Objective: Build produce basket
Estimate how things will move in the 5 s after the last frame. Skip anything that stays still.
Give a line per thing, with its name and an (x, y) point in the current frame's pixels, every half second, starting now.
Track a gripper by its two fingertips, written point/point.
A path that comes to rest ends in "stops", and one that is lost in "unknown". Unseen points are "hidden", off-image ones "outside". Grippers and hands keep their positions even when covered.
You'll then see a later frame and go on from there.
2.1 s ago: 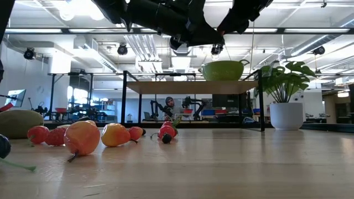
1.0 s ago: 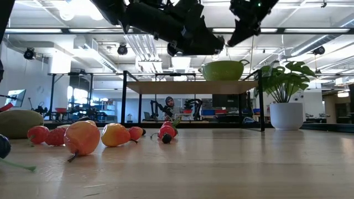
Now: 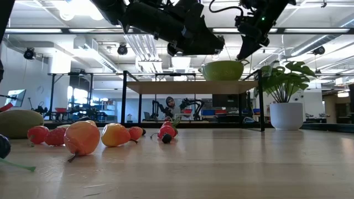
red strawberry with green leaves: (168, 129) (168, 129) (168, 129) (168, 129) (168, 129) (168, 129) (168, 128) (168, 128) (181, 114) (210, 76) (219, 50)
robot's left gripper: (212, 52)/(220, 47) (212, 52)/(220, 47) (209, 59)/(216, 56) (195, 76)/(194, 74) (182, 92)/(180, 90) (182, 118)/(178, 120) (183, 119)/(180, 121) (181, 120)/(181, 120) (185, 116)/(185, 116) (224, 54)/(225, 54) (219, 35)/(219, 35)
robot's right gripper: (239, 60)/(241, 60) (237, 59)/(240, 59) (235, 55)/(238, 55) (236, 50)/(237, 51) (245, 59)/(245, 61) (246, 63)/(246, 65) (245, 63)/(245, 64) (246, 63)/(245, 64) (245, 63)/(245, 64) (246, 70)/(246, 71) (240, 64)/(239, 66)

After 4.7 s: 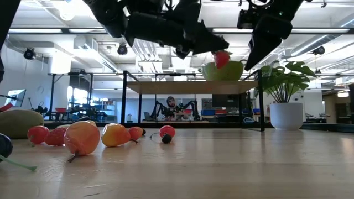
red strawberry with green leaves: (222, 58) (217, 45) (218, 45) (220, 44) (220, 45) (220, 45) (220, 47) (221, 48) (223, 47) (225, 43) (224, 32)
robot's left gripper: (225, 46)/(225, 46) (219, 33)/(219, 33) (220, 31)/(220, 30) (222, 31)/(222, 31) (222, 32)/(222, 32) (222, 33)/(222, 32) (222, 33)/(222, 32) (221, 40)/(224, 35) (218, 37)/(223, 28) (211, 39)/(216, 31) (211, 39)/(216, 31)
robot's right gripper: (247, 69)/(246, 70) (229, 56)/(229, 60) (225, 43)/(222, 54) (214, 48)/(212, 59) (213, 48)/(212, 55) (213, 49)/(212, 54) (213, 49)/(212, 53) (214, 49)/(213, 54) (215, 51)/(214, 55) (217, 44)/(217, 47) (216, 32)/(218, 34)

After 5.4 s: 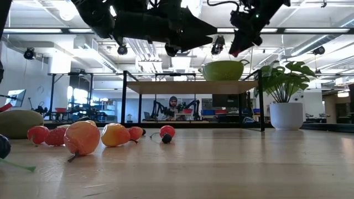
red strawberry with green leaves: (237, 50) (238, 55) (237, 61) hidden hidden hidden hidden hidden hidden hidden hidden
robot's left gripper: (211, 40)/(215, 32) (211, 40)/(215, 32) (211, 41)/(215, 32) (208, 55)/(211, 49) (193, 82)/(187, 81) (166, 87)/(159, 84) (153, 56)/(153, 53) (143, 51)/(144, 45) stops
robot's right gripper: (229, 54)/(232, 55) (232, 59)/(235, 60) (231, 58)/(234, 60) (229, 53)/(233, 56) (226, 36)/(227, 42) (225, 42)/(223, 49) (207, 62)/(206, 69) (177, 100)/(178, 103) (164, 129)/(168, 128) (163, 133)/(166, 132) (165, 134)/(166, 133)

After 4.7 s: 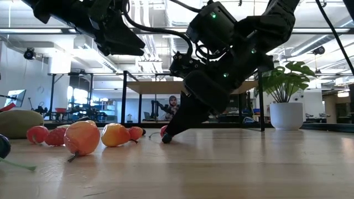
red cherry: (167, 132) (166, 131) (181, 98) (215, 43) (223, 47) (228, 60) hidden hidden hidden hidden hidden
robot's right gripper: (164, 134)/(167, 133) (164, 133)/(166, 132) (178, 100)/(179, 100) (211, 40)/(213, 41) (224, 51)/(227, 53) (224, 60)/(228, 62) (221, 50)/(225, 53) (215, 31)/(215, 36) (210, 25)/(206, 32) (187, 80)/(184, 83) (175, 117)/(175, 118)

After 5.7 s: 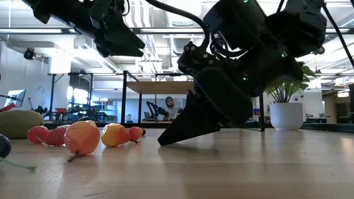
dark blueberry: hidden (166, 139) (172, 134) hidden hidden hidden hidden hidden hidden hidden hidden
robot's left gripper: (142, 53)/(144, 46) (142, 53)/(144, 46) (142, 53)/(144, 46) (142, 53)/(144, 46) (142, 53)/(144, 46) (142, 53)/(144, 46) (142, 53)/(144, 46) (142, 53)/(144, 46) (142, 57)/(144, 51) (128, 80)/(128, 79) (110, 100)/(109, 101)
robot's right gripper: (162, 144)/(165, 141) (163, 143)/(164, 142) (164, 140)/(166, 140) (193, 48)/(193, 50) (224, 33)/(225, 35) (230, 63)/(231, 63) (230, 66)/(232, 66) (229, 64)/(233, 65) (227, 32)/(229, 35) (237, 37)/(236, 39) (243, 66)/(241, 68)

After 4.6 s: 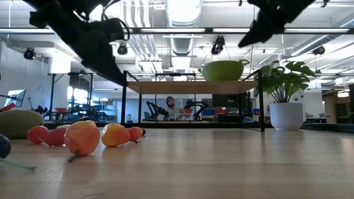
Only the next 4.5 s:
red raspberry: hidden hidden hidden hidden hidden hidden (137, 113) (187, 65) (217, 53) (230, 42)
robot's left gripper: (125, 83)/(125, 82) (108, 105)/(106, 107) (104, 121)/(102, 125) (114, 131)/(112, 136) (115, 132)/(113, 135) (115, 133)/(113, 134) (137, 113)/(136, 114) (186, 68)/(188, 68) (225, 59)/(227, 62) (227, 39)/(229, 45)
robot's right gripper: (240, 44)/(239, 46) (242, 67)/(240, 69) (240, 63)/(238, 65) (240, 63)/(238, 65) (240, 64)/(239, 65) (240, 64)/(239, 66) (240, 64)/(239, 66) (239, 47)/(235, 53) (239, 39)/(235, 48) (237, 41)/(234, 50)

